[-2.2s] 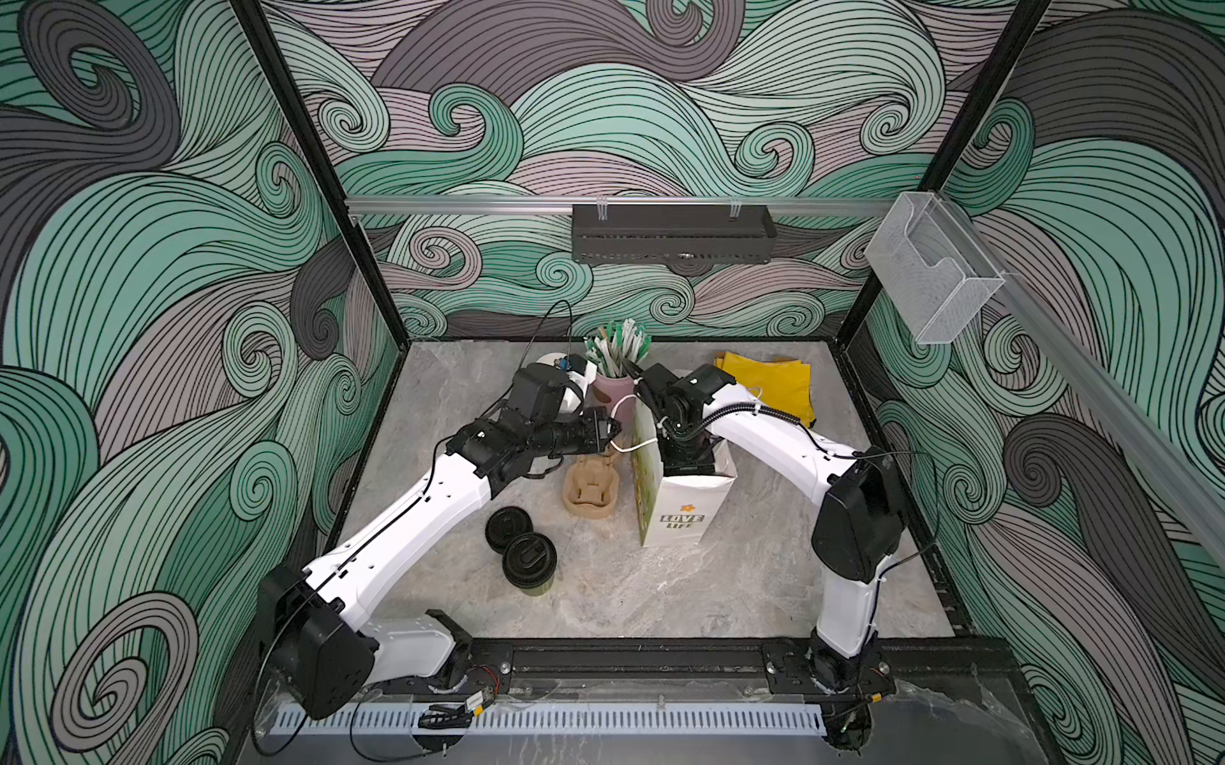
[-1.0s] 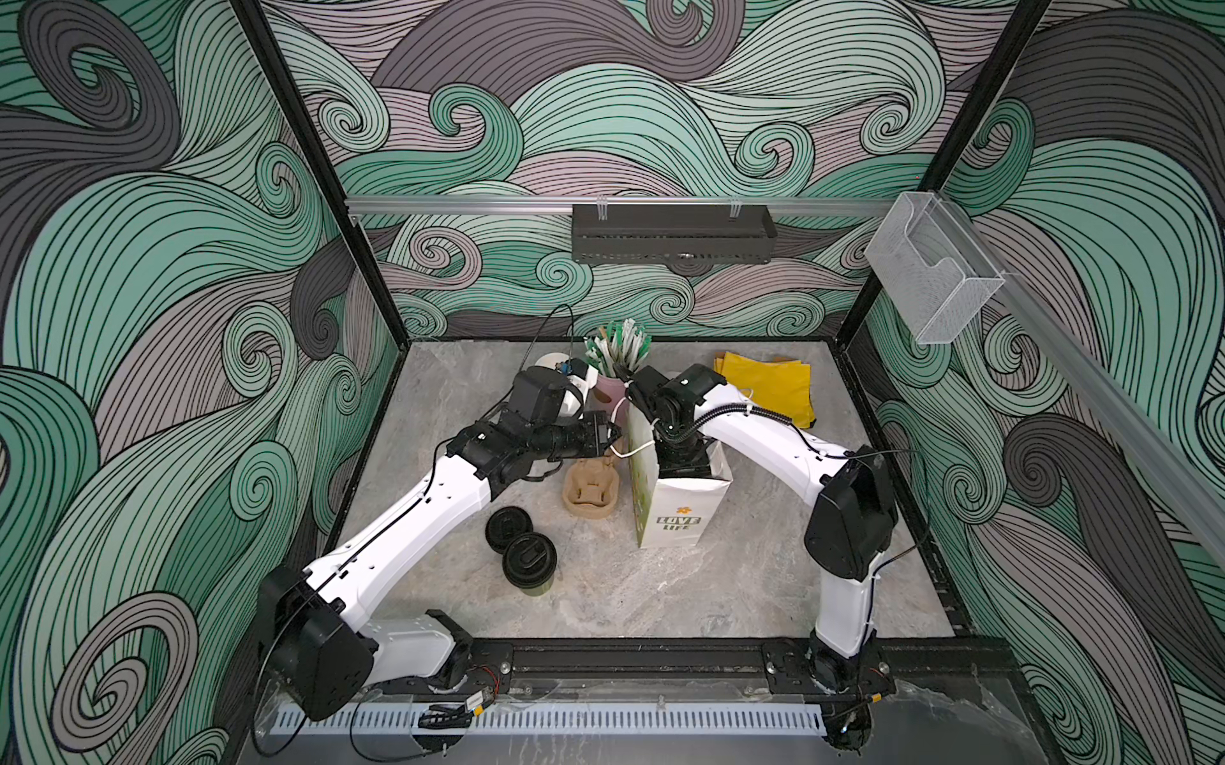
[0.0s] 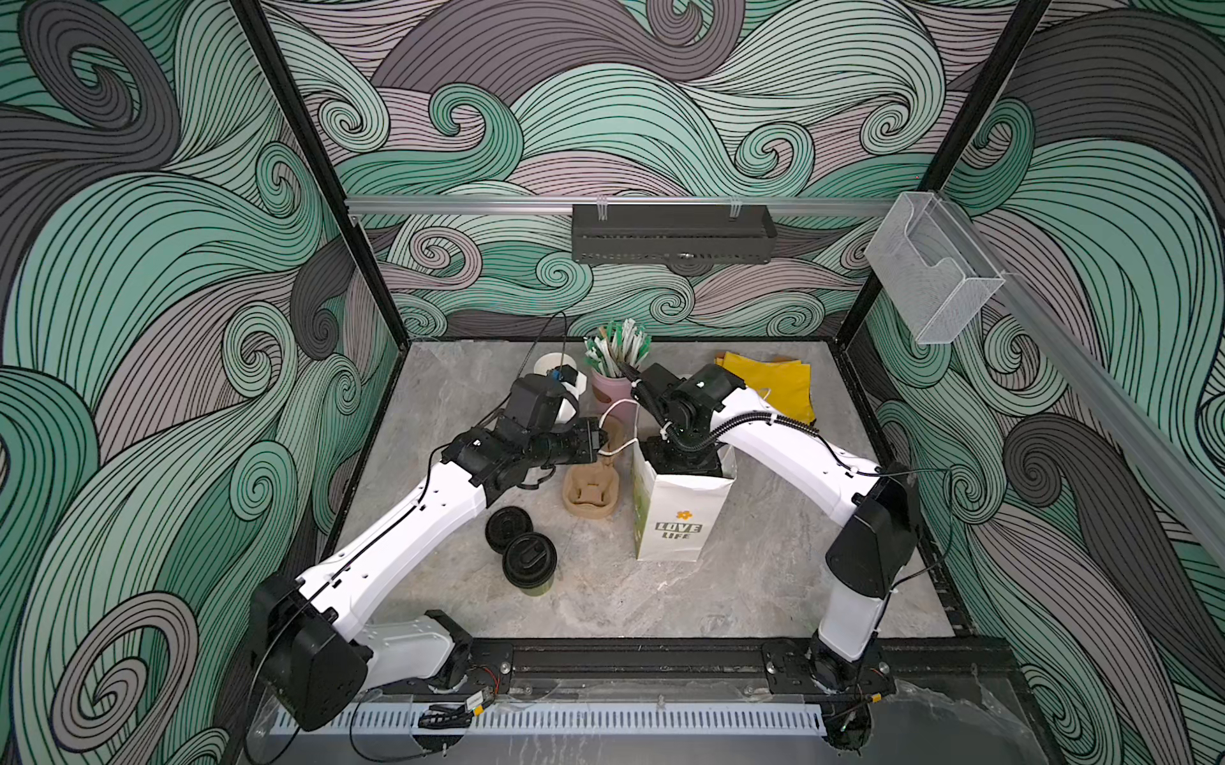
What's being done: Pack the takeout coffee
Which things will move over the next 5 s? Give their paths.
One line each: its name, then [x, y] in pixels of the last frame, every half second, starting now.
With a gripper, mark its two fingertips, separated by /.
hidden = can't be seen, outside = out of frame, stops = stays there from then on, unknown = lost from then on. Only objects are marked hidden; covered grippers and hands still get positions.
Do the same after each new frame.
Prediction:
right gripper: [658, 492]/[701, 492] [659, 497]/[702, 497] [660, 501]/[704, 501] [659, 503]/[704, 503] [657, 503]/[702, 503] [655, 503]/[701, 503] [646, 492]/[692, 494] [640, 452]/[662, 472] [674, 448]/[680, 484] [714, 476]/[720, 515] [706, 477]/[710, 509]

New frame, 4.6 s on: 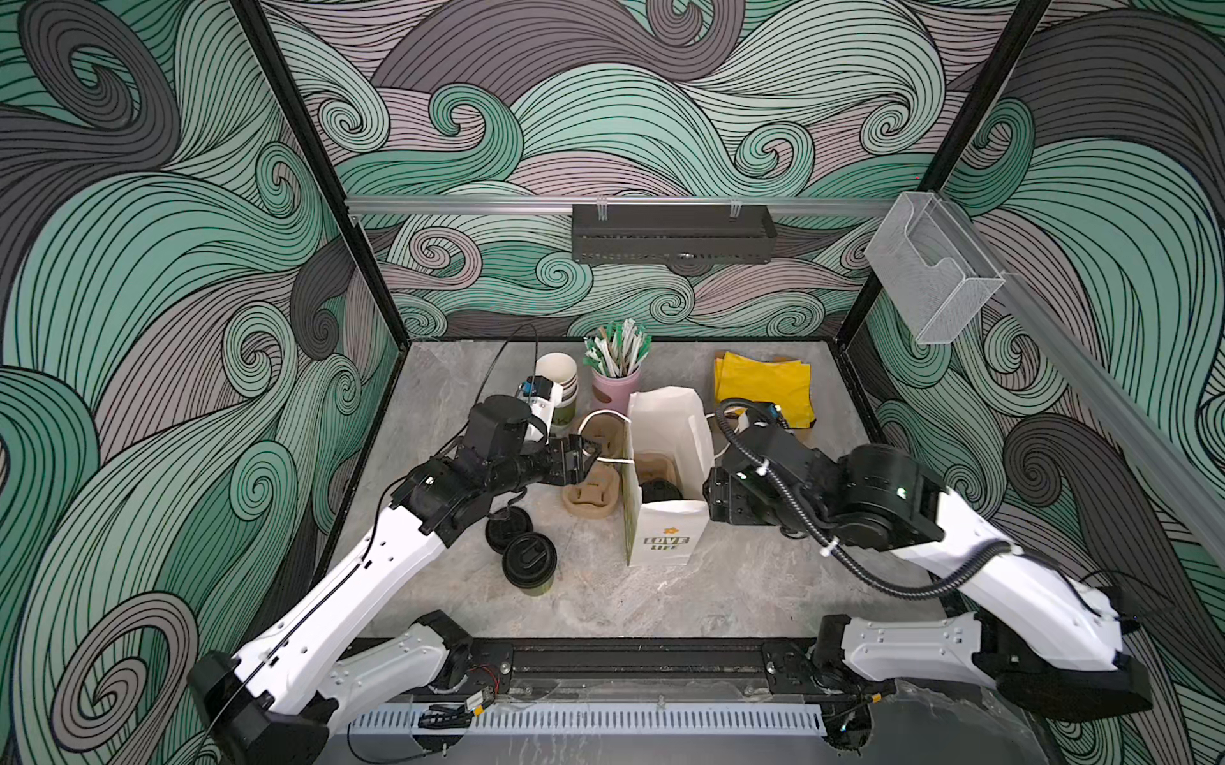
white printed paper bag: [668, 480] [670, 480] [675, 481] [690, 483] [697, 484] [696, 484] [691, 490] [691, 491] [694, 482] [701, 467] [704, 461]
coffee cup with black lid: [660, 501] [664, 502] [670, 503] [692, 504] [701, 505] [701, 505] [704, 509] [711, 507] [713, 493] hidden [716, 465]
left gripper: [599, 444]/[595, 465] [588, 417]/[584, 441] [587, 395]/[581, 421] [624, 393]/[617, 415] [654, 396]/[645, 418] [669, 397]/[658, 418] [670, 398]/[659, 417] [660, 401]/[652, 418] [655, 404]/[648, 420] [658, 404]/[651, 420] [673, 401]/[662, 417]
right gripper: [708, 480]/[712, 516] [706, 476]/[710, 507] [708, 470]/[712, 497] [726, 459]/[734, 483] [755, 469]/[753, 495] [750, 483]/[750, 507] [743, 488]/[748, 508] [751, 479]/[758, 497] [754, 453]/[762, 470] [760, 420]/[769, 438] [780, 423]/[779, 449]

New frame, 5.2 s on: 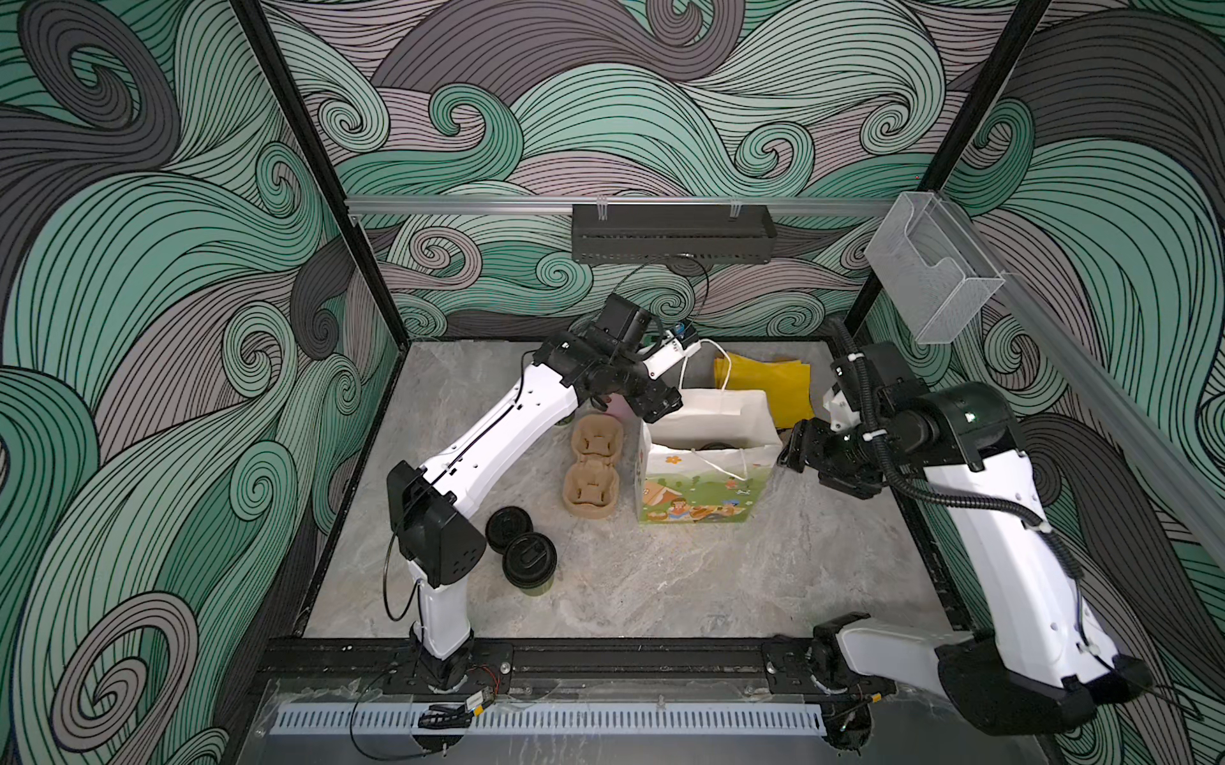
white printed paper bag: [704, 461] [704, 461] [709, 463] [714, 466] [717, 470] [718, 472] [718, 472] [718, 472] [719, 473] stops
left gripper: [681, 400]/[668, 415] [683, 400]/[672, 413] [683, 408]/[673, 423] [683, 417]/[675, 434] [689, 428]/[681, 448] [683, 412]/[675, 438] [648, 402]/[637, 432] [613, 387]/[606, 413] [596, 368]/[594, 390] [590, 373]/[587, 397] [565, 382]/[564, 412]
right gripper: [790, 434]/[783, 465] [787, 442]/[775, 472] [789, 425]/[777, 454] [791, 408]/[778, 436] [796, 395]/[782, 422] [783, 402]/[770, 431] [770, 415]/[758, 443] [767, 424]/[763, 447] [769, 430]/[774, 449] [778, 428]/[781, 448] [779, 408]/[776, 432]

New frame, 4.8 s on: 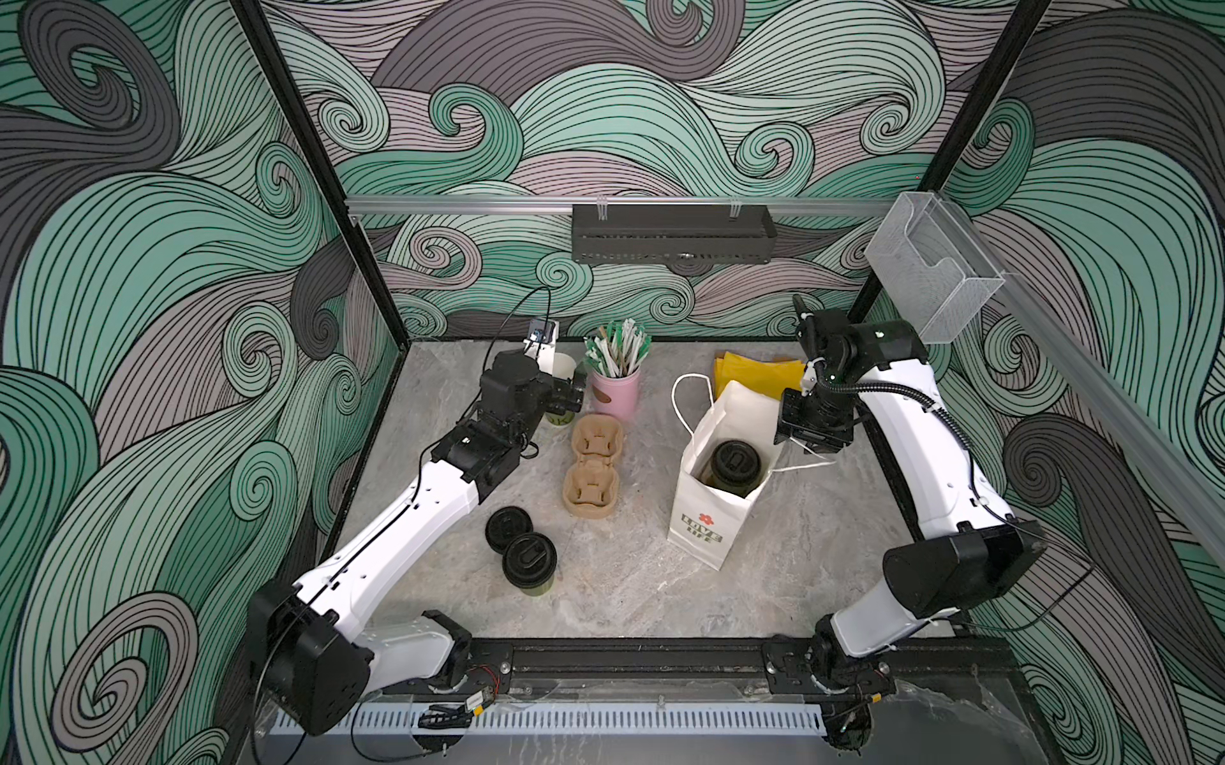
green cup with black lid: [530, 564] [530, 564] [530, 564] [530, 564] [530, 564] [530, 564] [530, 564] [530, 564] [532, 565] [577, 573] [656, 587]
left gripper: [586, 381]/[580, 407] [535, 385]/[540, 420] [427, 426]/[450, 461] [367, 488]/[394, 518] [358, 493]/[385, 526] [358, 493]/[387, 526] [361, 491]/[389, 525] [362, 490]/[390, 524] [362, 490]/[390, 524] [413, 460]/[435, 494] [508, 413]/[519, 443]
right gripper: [783, 423]/[781, 444] [773, 386]/[768, 413] [622, 480]/[639, 518] [496, 545]/[526, 583] [500, 551]/[532, 583] [500, 553]/[534, 583] [502, 558]/[538, 581] [505, 564]/[543, 576] [506, 567]/[548, 574] [552, 573]/[592, 583] [635, 580]/[670, 601]

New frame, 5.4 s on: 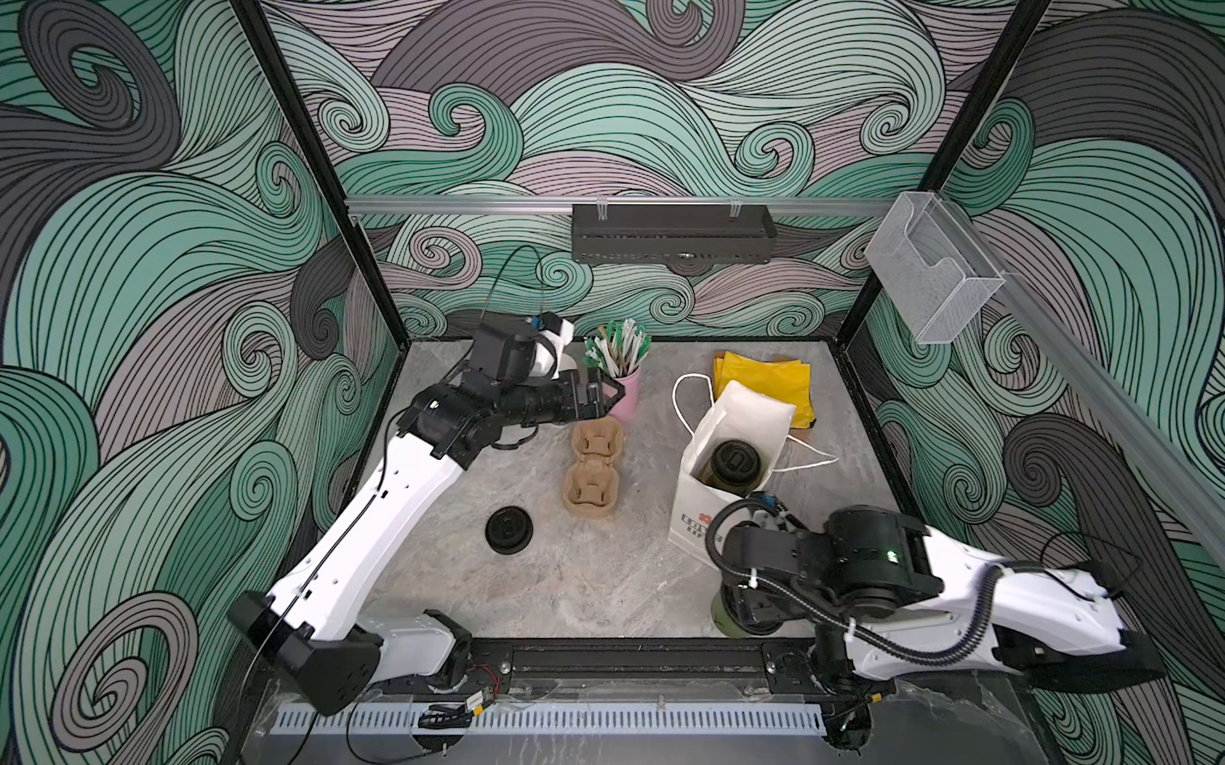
white printed paper bag: [727, 474] [727, 474] [727, 474] [727, 474] [727, 474] [718, 469] [706, 463] stops
green cup with black lid: [747, 608] [758, 591] [769, 574] [771, 573] [773, 572] [775, 567] [774, 562] [765, 542] [738, 488] [710, 442] [699, 444]
coffee cup with black lid: [733, 469] [733, 469] [733, 469] [733, 469] [733, 469] [720, 463] [702, 453] [691, 448] stops
left gripper: [620, 382]/[620, 402] [670, 389]/[666, 410] [720, 396]/[712, 419] [715, 400]/[708, 421] [711, 405]/[703, 422] [702, 409]/[694, 426] [688, 415]/[679, 431] [678, 408]/[671, 428] [659, 390]/[657, 416] [637, 389]/[635, 411] [646, 395]/[642, 410]
right gripper: [731, 583]/[756, 623] [757, 560]/[769, 611] [783, 537]/[781, 599] [786, 537]/[784, 598] [788, 536]/[786, 597] [791, 531]/[789, 594] [792, 528]/[790, 590] [785, 509]/[783, 572] [758, 452]/[757, 517] [720, 410]/[731, 463] [686, 422]/[722, 451]

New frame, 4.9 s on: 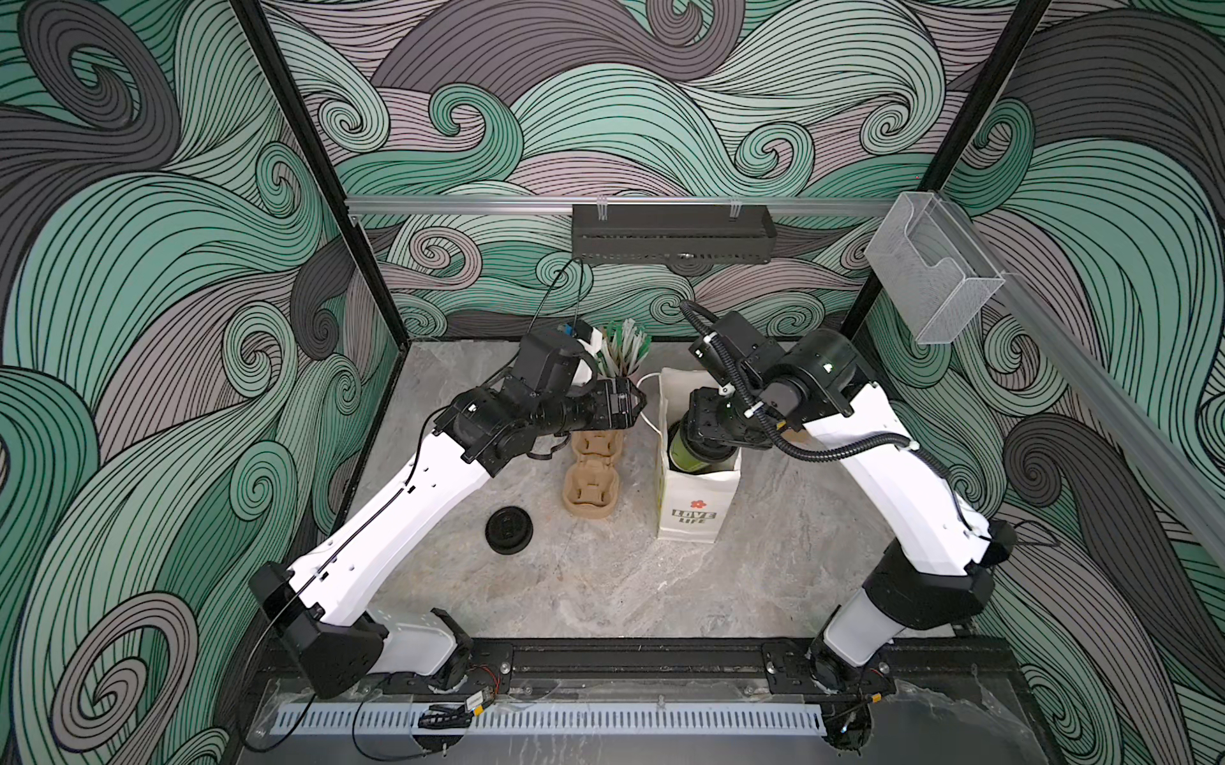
right gripper: [689, 419]/[722, 453] [676, 432]/[723, 444] [676, 440]/[723, 448] [676, 446]/[724, 452] [676, 453]/[725, 456] [675, 459]/[725, 461] [674, 464]/[722, 466] stops

